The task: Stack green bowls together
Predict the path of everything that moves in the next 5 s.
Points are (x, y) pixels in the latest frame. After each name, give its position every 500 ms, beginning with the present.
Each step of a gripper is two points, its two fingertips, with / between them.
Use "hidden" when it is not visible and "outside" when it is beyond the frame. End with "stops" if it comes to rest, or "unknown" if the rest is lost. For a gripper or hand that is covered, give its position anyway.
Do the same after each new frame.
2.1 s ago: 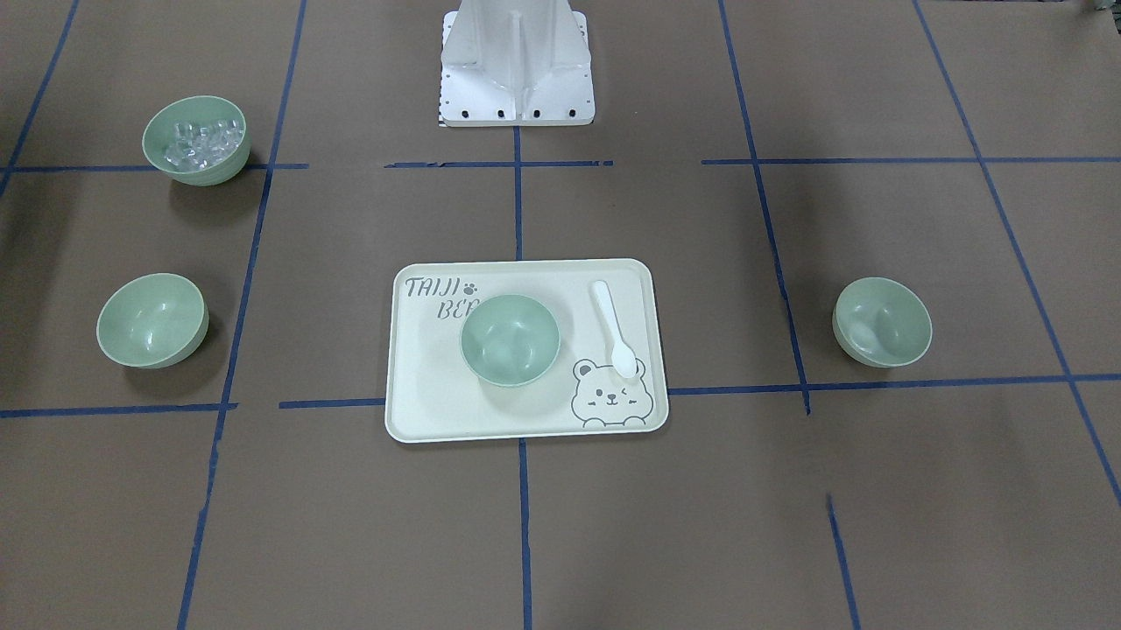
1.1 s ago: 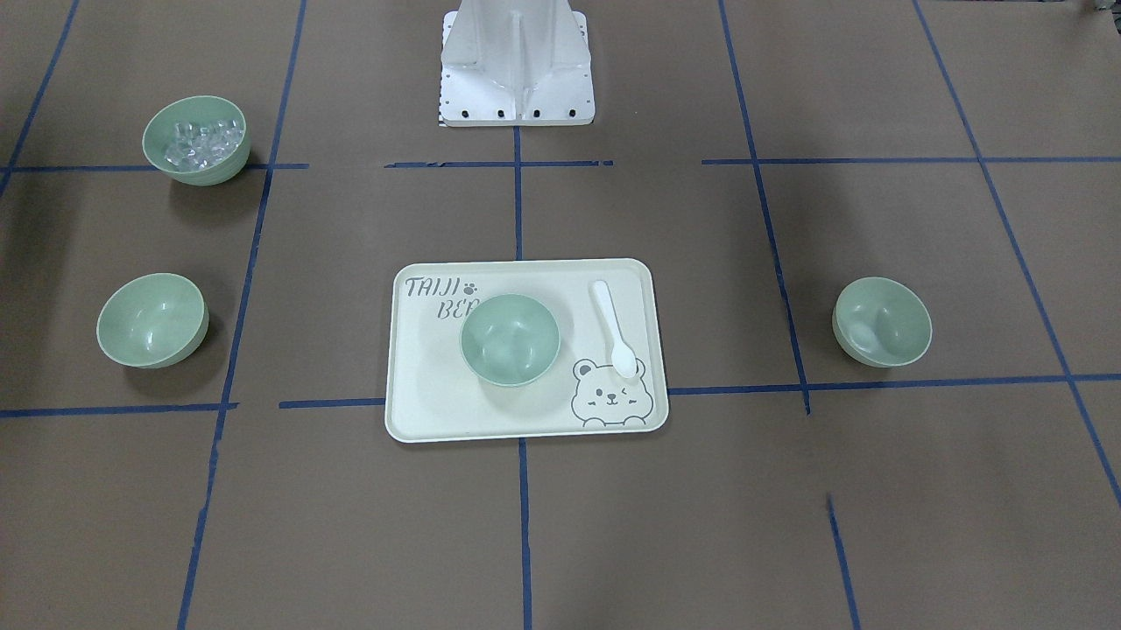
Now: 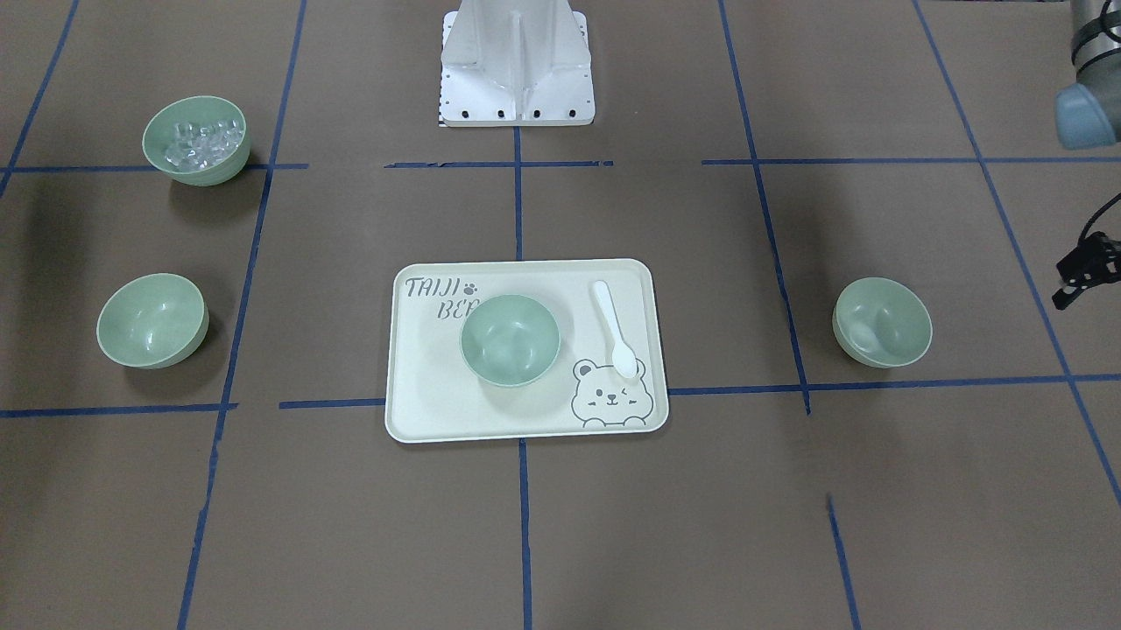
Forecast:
green bowl: (881, 322) (881, 322) (881, 322) (881, 322) (795, 333) (704, 344) (625, 347) (557, 340) (507, 335) stops
robot's left gripper: outside/(1062, 307) (1010, 321)/(954, 319) (953, 321)/(915, 321) (929, 323)/(927, 323) (914, 319)/(912, 319) (824, 339)/(822, 339) (637, 338)/(635, 338) (557, 322)/(554, 322) (561, 325)/(559, 326) (564, 326)/(560, 327) (651, 325)/(593, 328)

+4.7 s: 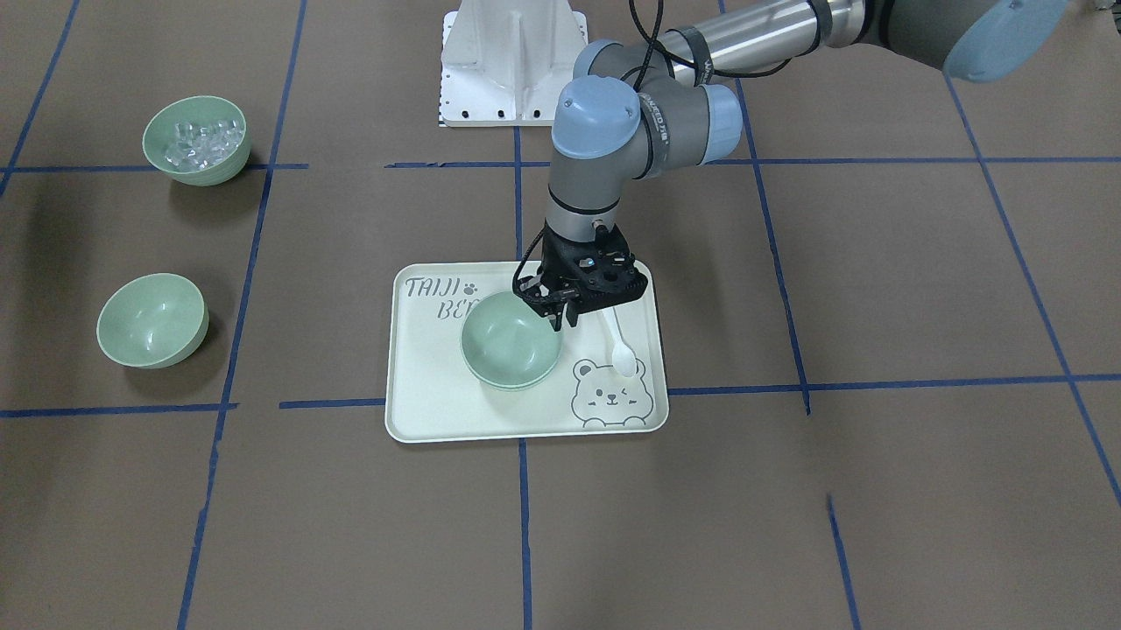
green bowl: (152, 320) (152, 320) (152, 320) (152, 320) (154, 320) (157, 318) (159, 317) (188, 322) (299, 320) (423, 318) (482, 325)
robot's left gripper: (585, 322)/(557, 328) (747, 340)/(678, 335) (1100, 350)/(1011, 331) outside outside outside outside outside outside stops
robot's right gripper: outside outside outside outside (87, 353)/(14, 370) (155, 340)/(95, 354) (130, 332)/(112, 338) (142, 337)/(138, 338) (266, 345)/(262, 346) (426, 318)/(422, 318) (467, 322)/(464, 323)

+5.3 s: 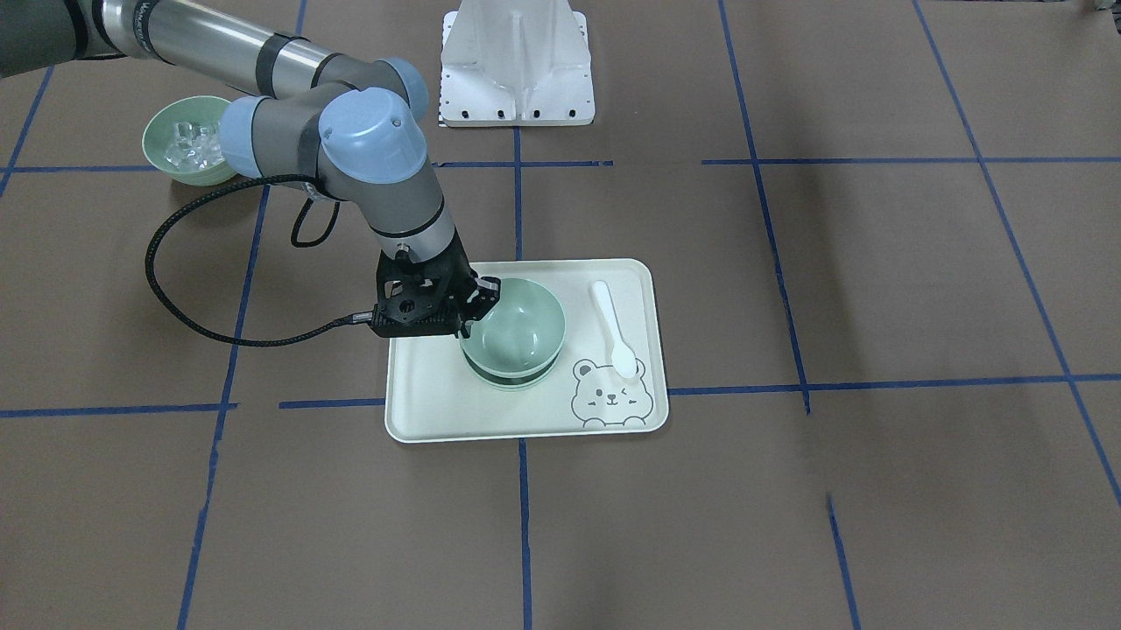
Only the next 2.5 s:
robot's right gripper: (465, 331)/(462, 331) (467, 331)/(462, 331) (478, 335)/(424, 338) (316, 376)/(234, 389) outside outside

